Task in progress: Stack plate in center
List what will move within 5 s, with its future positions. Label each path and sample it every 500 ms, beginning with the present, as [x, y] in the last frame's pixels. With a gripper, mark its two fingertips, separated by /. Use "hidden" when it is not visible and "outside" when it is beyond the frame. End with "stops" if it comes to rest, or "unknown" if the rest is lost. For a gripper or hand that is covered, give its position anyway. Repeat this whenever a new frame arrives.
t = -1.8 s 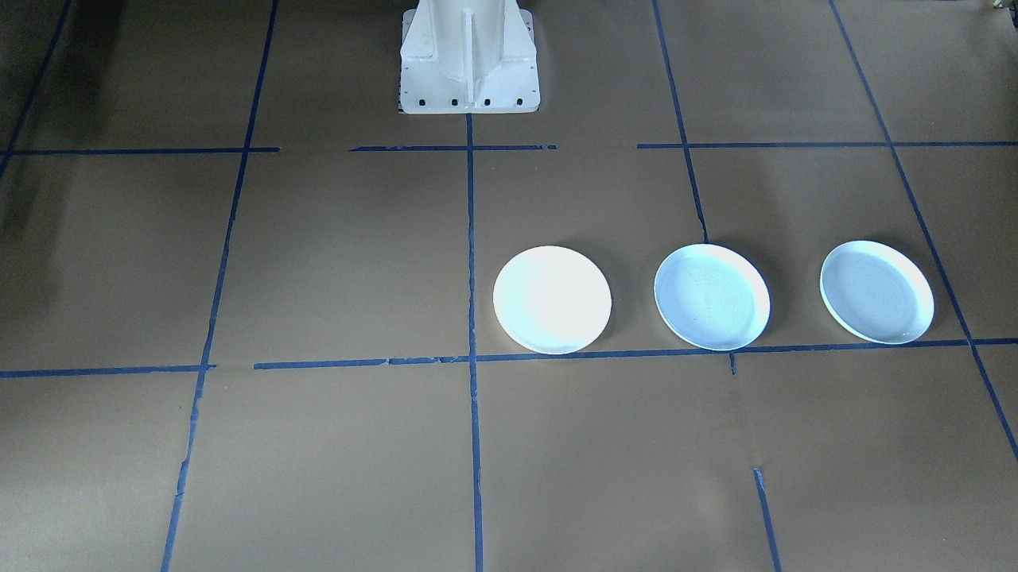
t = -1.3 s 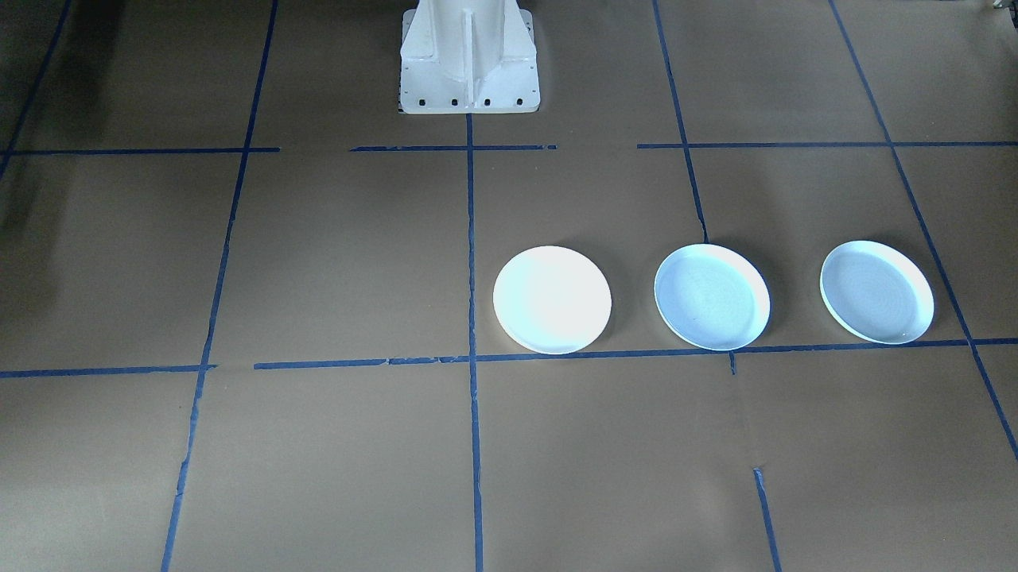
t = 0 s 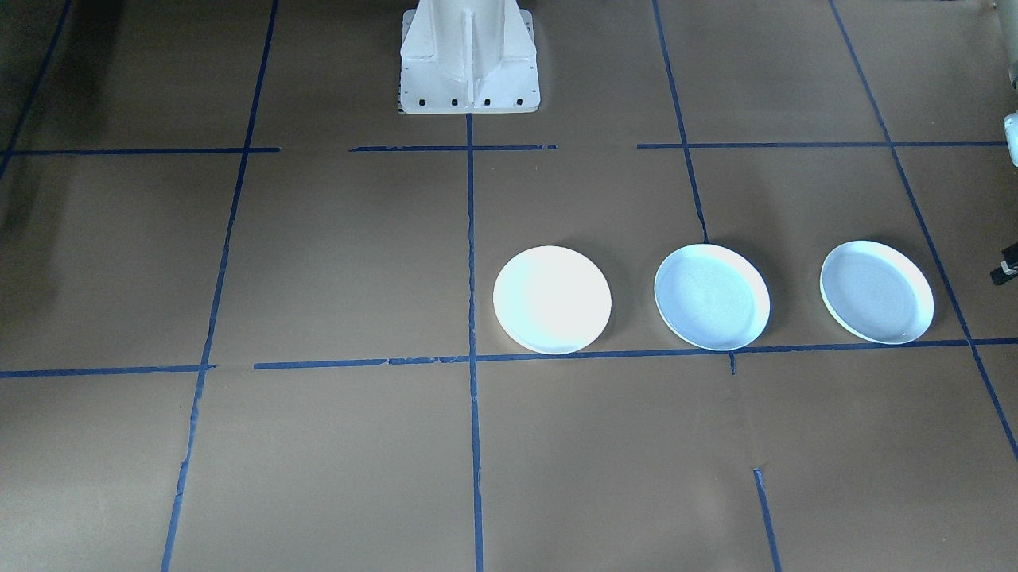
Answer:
light blue plate: [876, 292] [876, 292] [876, 292] [876, 292] [876, 292] [870, 289] [855, 283] [838, 276] [808, 266] [779, 256] [751, 263]
black robot gripper: [993, 275]/[996, 283] [971, 272]/[975, 281] [942, 272]/[944, 282] [923, 277]/[924, 287] [916, 287]/[918, 296] [909, 290]/[911, 298] [902, 284]/[904, 292] [888, 277]/[892, 285] [858, 268]/[861, 276] [827, 259]/[830, 267] [799, 264]/[801, 272]

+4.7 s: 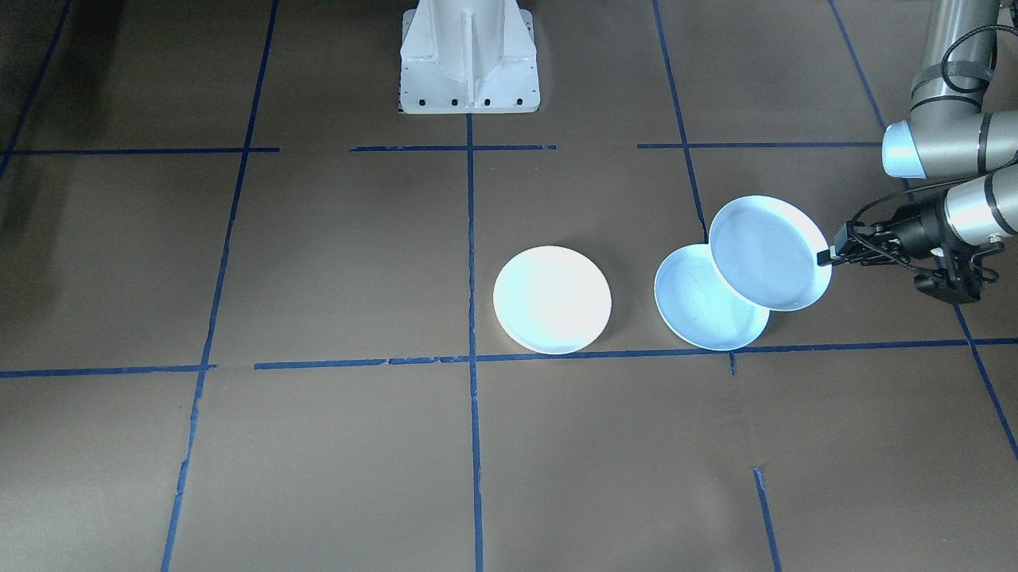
light blue plate: [770, 253] [742, 267] [716, 281] [719, 286] [722, 291] [721, 294] stops
black robot gripper: [818, 256]/[821, 264] [790, 267]/[793, 275] [764, 278]/[765, 286] [766, 283]/[768, 290] [769, 287]/[771, 295] [760, 290]/[763, 298] [740, 291]/[744, 301] [681, 282]/[684, 293] [612, 271]/[614, 282] [593, 270]/[595, 282] [585, 273]/[587, 284]

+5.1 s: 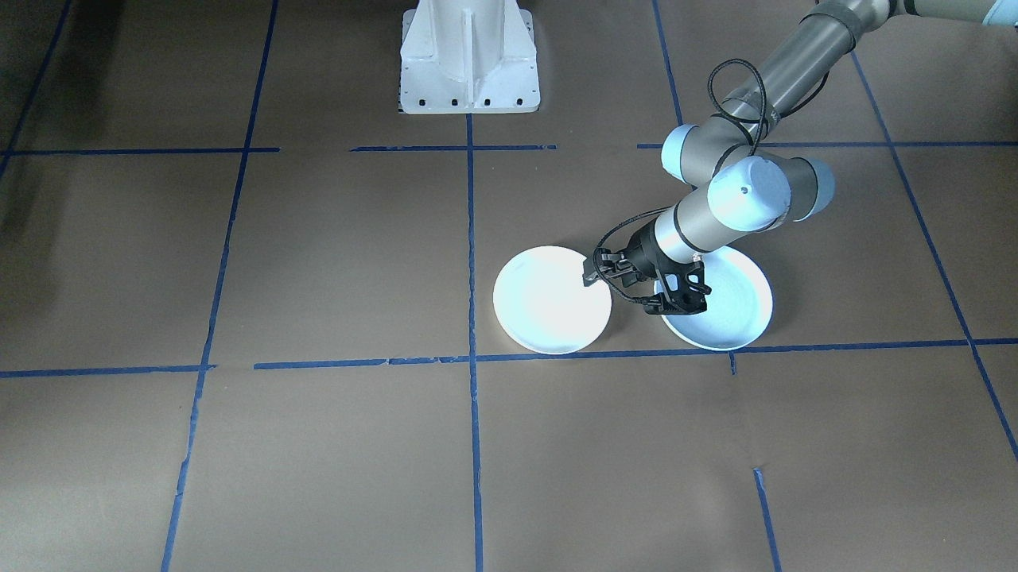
white plate: [552, 299] [550, 295] [549, 291] [602, 300] [656, 309] [683, 307] [702, 301] [721, 294] [724, 293] [719, 293] [714, 294]
black robot gripper: [584, 273]/[585, 284] [589, 276]/[592, 285] [596, 278]/[600, 286] [651, 287]/[654, 295] [706, 295]/[709, 303] [733, 294]/[736, 302] [751, 289]/[753, 297] [769, 284]/[770, 292] [779, 284]/[781, 293] [785, 286]/[788, 296] [791, 288]/[794, 299]

